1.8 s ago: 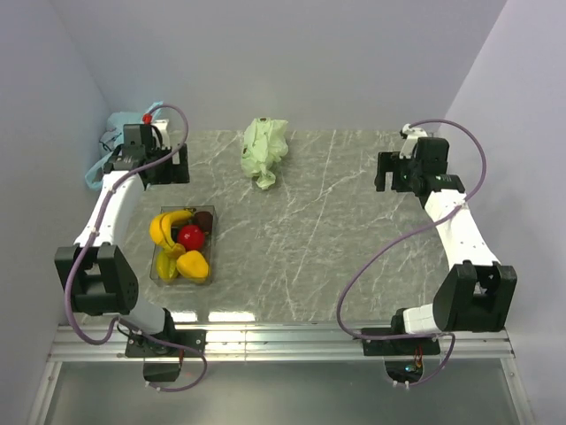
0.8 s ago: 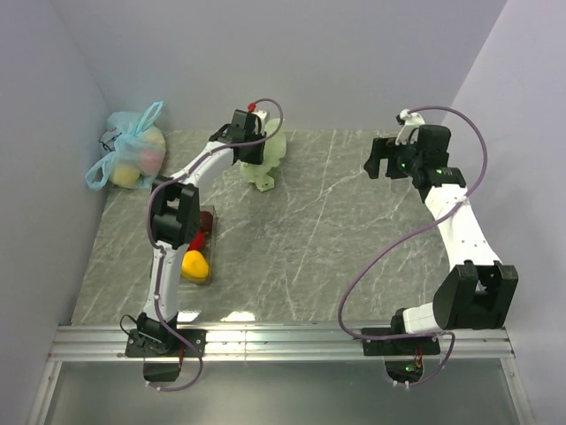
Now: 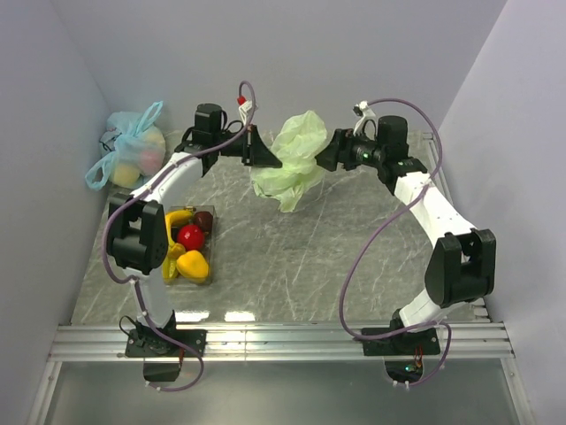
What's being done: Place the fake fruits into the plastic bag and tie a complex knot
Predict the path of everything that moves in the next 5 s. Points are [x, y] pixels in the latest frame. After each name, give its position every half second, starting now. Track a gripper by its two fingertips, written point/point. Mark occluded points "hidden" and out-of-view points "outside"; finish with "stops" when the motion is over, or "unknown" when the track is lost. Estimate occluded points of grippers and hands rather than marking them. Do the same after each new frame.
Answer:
light green plastic bag: [292, 161] [287, 157] [284, 177] [297, 184] [305, 191] [294, 190] [288, 201] [289, 195] [287, 193] [286, 183] [286, 185]
robot's left gripper: [282, 164]/[282, 164] [253, 155]/[253, 155] [226, 162]/[241, 166] [240, 167]/[256, 190] [257, 193]/[272, 215] [251, 201]/[251, 201] [254, 183]/[254, 183] [267, 174]/[267, 174] [272, 175]/[272, 175] [218, 169]/[218, 169] [227, 191]/[230, 190]
robot's right gripper: [312, 160]/[328, 157] [336, 162]/[336, 162] [336, 173]/[336, 173] [333, 182]/[333, 182] [331, 191]/[331, 191] [339, 186]/[339, 186] [339, 167]/[355, 166] [320, 186]/[337, 190] [303, 195]/[307, 197] [352, 182]/[352, 182] [355, 198]/[355, 198]

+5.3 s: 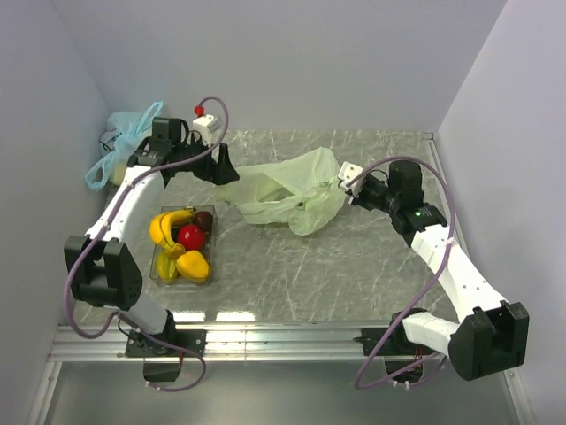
light green plastic bag: [287, 191] [283, 192] [285, 193] [289, 191] [291, 185] [293, 182] [299, 186] [309, 178] [298, 186] [293, 189] [293, 189]
robot's left gripper: [221, 169]/[239, 177] [264, 155]/[273, 184] [275, 176]/[274, 207] [287, 180]/[287, 180] [277, 160]/[277, 160] [284, 163]/[284, 163] [281, 172]/[281, 172] [262, 176]/[265, 174] [227, 168]/[245, 171] [154, 209]/[184, 211] [145, 226]/[176, 223]
robot's right gripper: [348, 186]/[348, 186] [342, 185]/[342, 185] [339, 183]/[339, 183] [339, 177]/[339, 177] [364, 147]/[386, 141] [310, 178]/[333, 177] [330, 184]/[330, 184] [350, 158]/[350, 158] [333, 175]/[333, 175] [326, 182]/[326, 182] [324, 180]/[324, 180]

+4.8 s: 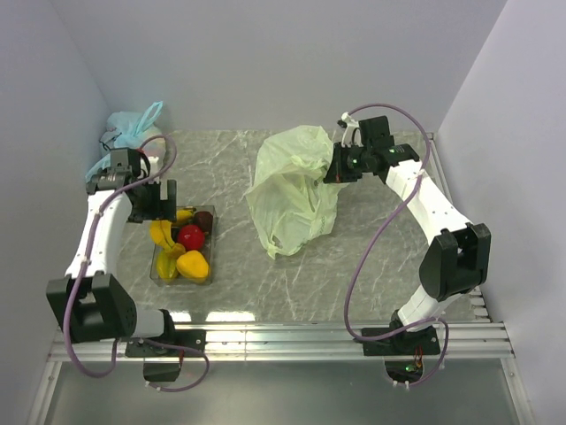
light green plastic bag: [293, 189] [293, 189] [293, 189] [292, 188] [286, 185] [272, 187] [268, 190] [279, 184] [283, 184] stops
yellow banana bunch: [168, 228] [168, 228] [171, 228] [172, 216] [188, 185] [246, 178] [274, 180] [285, 188] [290, 190] stops
robot's left gripper: [143, 221]/[175, 220] [152, 229]/[180, 224] [156, 234]/[178, 227] [155, 224]/[174, 218] [180, 177]/[198, 180] [243, 175]/[259, 181] [262, 171]/[279, 172] [276, 184]/[295, 184] [250, 146]/[273, 153] [173, 201]/[197, 207] [178, 219]/[200, 232]
robot's right gripper: [324, 181]/[324, 181] [324, 180]/[324, 180] [325, 179]/[325, 179] [324, 179]/[324, 179] [315, 171]/[315, 171] [302, 167]/[302, 167] [292, 183]/[292, 183] [304, 182]/[304, 182] [315, 185]/[315, 185] [316, 186]/[316, 186] [318, 189]/[318, 189]

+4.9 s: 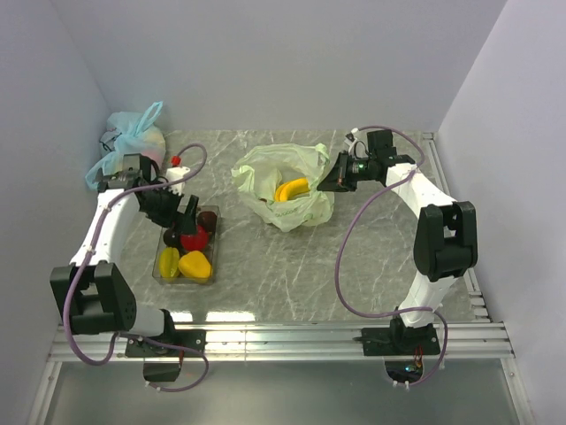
bright red apple: [195, 238] [194, 238] [193, 239] [192, 231] [252, 172] [287, 164] [300, 191] [302, 194] stops
yellow bell pepper: [195, 265] [194, 265] [193, 266] [191, 265] [191, 265] [191, 265] [191, 265] [191, 265] [191, 265] [192, 262] [196, 250]
round black-purple fruit: [173, 237] [173, 237] [172, 234] [173, 228] [175, 223] [176, 221] [176, 221] hidden hidden hidden hidden
robot's left gripper: [174, 222]/[197, 232] [184, 224]/[202, 240] [186, 229]/[201, 245] [186, 225]/[200, 239] [222, 119]/[240, 136] [289, 171]/[304, 185] [268, 135]/[289, 151] [176, 202]/[195, 220] [187, 240]/[195, 263] [188, 246]/[192, 270] [193, 239]/[196, 260]

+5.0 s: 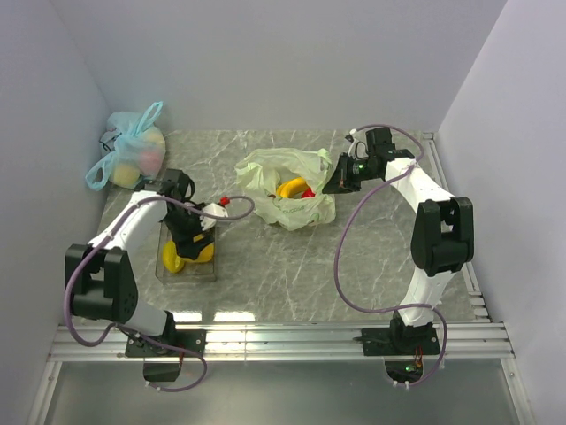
yellow bell pepper: [196, 250] [222, 144] [284, 154] [298, 195] [299, 199] stops
yellow-green starfruit: [173, 257] [175, 256] [175, 256] [175, 256] [175, 256] [175, 256] [175, 256] [178, 253] [182, 243] [221, 172] [271, 151]
robot's left gripper: [193, 237]/[197, 258] [205, 133]/[220, 154] [290, 146]/[302, 163] [283, 139]/[300, 158] [170, 160]/[198, 159] [163, 227]/[189, 221] [163, 257]/[189, 246] [165, 258]/[192, 247] [175, 248]/[193, 241] [188, 156]/[206, 154] [277, 149]/[292, 158]

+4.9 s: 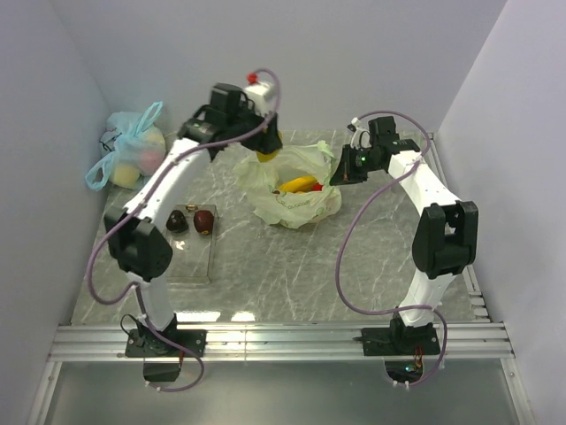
yellow-green starfruit: [268, 145] [281, 176] [289, 196] [288, 196] [288, 197] stops
dark maroon fruit: [203, 222] [203, 222] [203, 222] [203, 222] [204, 222] [205, 222] [206, 217] [257, 151] [287, 168] [303, 186] [308, 186]
robot's left gripper: [267, 138]/[282, 146] [281, 149]/[303, 165] [180, 138]/[208, 132] [179, 224]/[201, 214] [191, 214]/[208, 207] [194, 222]/[214, 215] [195, 223]/[214, 218] [235, 121]/[255, 123] [293, 176]/[307, 182] [285, 160]/[307, 169] [178, 145]/[203, 148]

